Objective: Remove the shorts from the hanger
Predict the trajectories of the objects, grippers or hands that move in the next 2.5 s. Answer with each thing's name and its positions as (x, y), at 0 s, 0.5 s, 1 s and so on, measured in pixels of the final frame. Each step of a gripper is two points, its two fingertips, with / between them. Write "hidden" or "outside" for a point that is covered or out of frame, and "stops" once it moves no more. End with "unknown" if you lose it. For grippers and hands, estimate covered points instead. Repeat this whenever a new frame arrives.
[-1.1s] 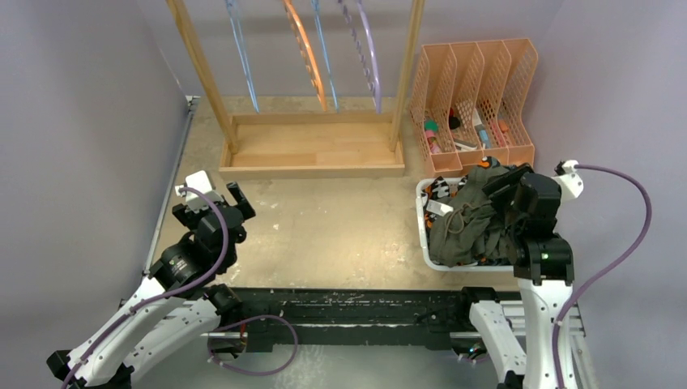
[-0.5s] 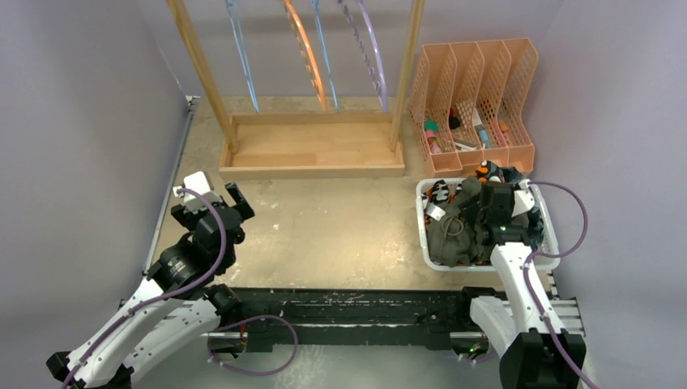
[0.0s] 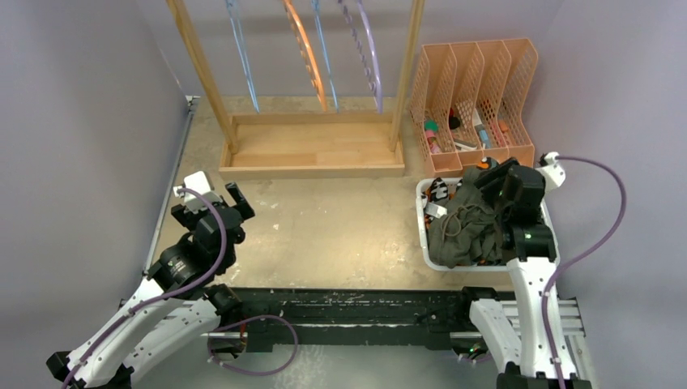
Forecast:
robot's left gripper: (205, 206)/(239, 192) (204, 206)/(239, 192) (204, 206)/(238, 192) (205, 206)/(240, 193) (201, 207)/(236, 192) (166, 196)/(200, 174)
robot's right gripper: (483, 174)/(497, 189) (474, 162)/(491, 173) (473, 194)/(484, 208) (470, 183)/(486, 195) (457, 167)/(484, 176) (474, 109)/(509, 111)

